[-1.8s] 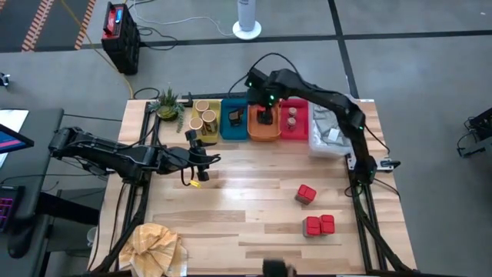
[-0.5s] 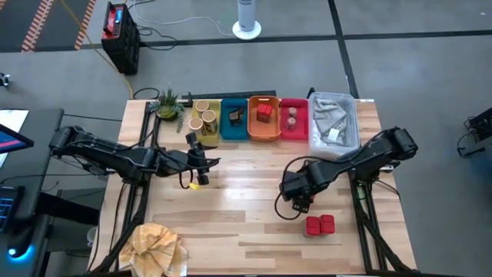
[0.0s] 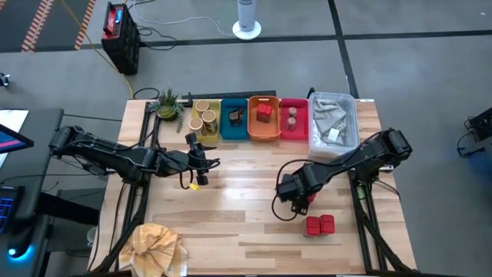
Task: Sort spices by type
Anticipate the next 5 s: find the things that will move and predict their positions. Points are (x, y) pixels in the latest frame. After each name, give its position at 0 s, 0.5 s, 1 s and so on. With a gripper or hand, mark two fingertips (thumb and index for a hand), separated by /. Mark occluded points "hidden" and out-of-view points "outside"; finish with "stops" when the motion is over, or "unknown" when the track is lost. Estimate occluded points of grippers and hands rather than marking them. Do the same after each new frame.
red-lidded spice container: (305, 195) (305, 196) hidden hidden hidden hidden (263, 123) stops
robot's right gripper: (300, 201)/(305, 184) (296, 203)/(300, 187) (300, 208)/(302, 187) (302, 205)/(303, 190) (275, 179)/(275, 167) (259, 129)/(260, 117) (262, 125)/(263, 113) (260, 127)/(262, 110) (274, 194)/(276, 174) (297, 226)/(300, 203) (315, 233)/(318, 211)

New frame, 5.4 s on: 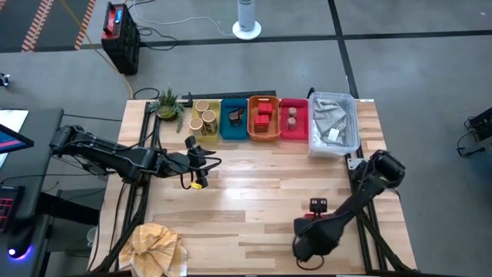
red-lidded spice container: (311, 223) hidden (301, 209) (301, 209) (301, 209) hidden hidden hidden hidden hidden (260, 130)
robot's right gripper: (317, 232)/(316, 210) (291, 216)/(296, 196) (292, 210)/(290, 189) (304, 224)/(289, 207) (305, 216)/(289, 202) (295, 210)/(284, 202) (269, 161)/(261, 151) (262, 132)/(257, 121) (260, 134)/(258, 122) (260, 135)/(257, 122) (257, 140)/(255, 123)

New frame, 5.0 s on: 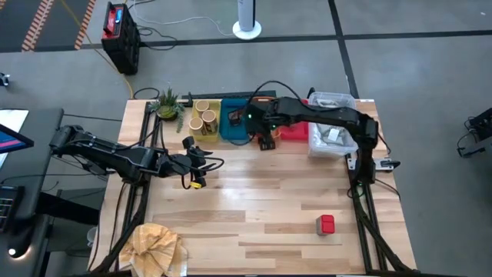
red-lidded spice container: (325, 225) (325, 225) hidden hidden hidden hidden (289, 158) (284, 121) (274, 122) (278, 118) (274, 120)
robot's right gripper: (257, 140)/(255, 123) (288, 199)/(291, 181) (314, 217)/(327, 205) (319, 227)/(338, 217) (318, 230)/(333, 220) (308, 223)/(316, 213) (281, 162)/(290, 153) (273, 117)/(283, 113) (270, 116)/(280, 111) (281, 110)/(291, 105) (273, 118)/(283, 113)

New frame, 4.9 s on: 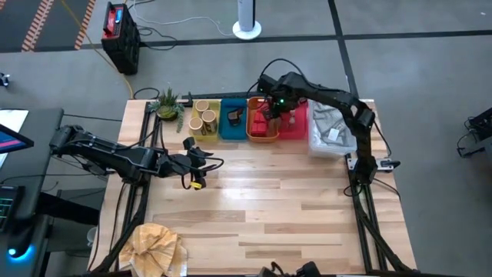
robot's right gripper: (276, 116)/(286, 111) (273, 113)/(283, 108) (273, 116)/(283, 112) (271, 118)/(282, 114) (265, 118)/(275, 114) (263, 116)/(274, 112) (259, 114)/(272, 110) (270, 111)/(282, 105) (277, 115)/(288, 107) (269, 124)/(280, 117) (275, 121)/(286, 114)

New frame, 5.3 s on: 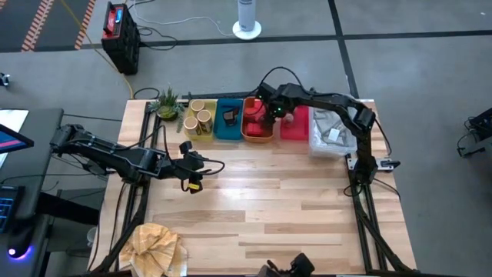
robot's left gripper: (209, 161)/(211, 169) (209, 161)/(211, 169) (209, 161)/(211, 169) (207, 158)/(209, 167) (198, 157)/(199, 166) (194, 159)/(195, 168) (192, 166)/(192, 175) (191, 174)/(189, 183) stops
robot's right gripper: (270, 120)/(280, 113) (276, 123)/(286, 115) (267, 119)/(277, 110) (267, 109)/(276, 98) (291, 147)/(296, 134) (308, 154)/(313, 140) (313, 160)/(316, 146) (313, 164)/(315, 151) stops

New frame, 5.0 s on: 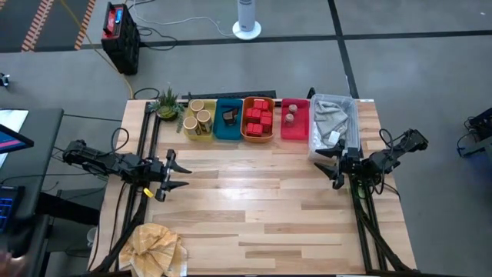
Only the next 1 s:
human hand: (0, 263)/(2, 252) (2, 246)/(9, 234) (4, 237)/(17, 224)

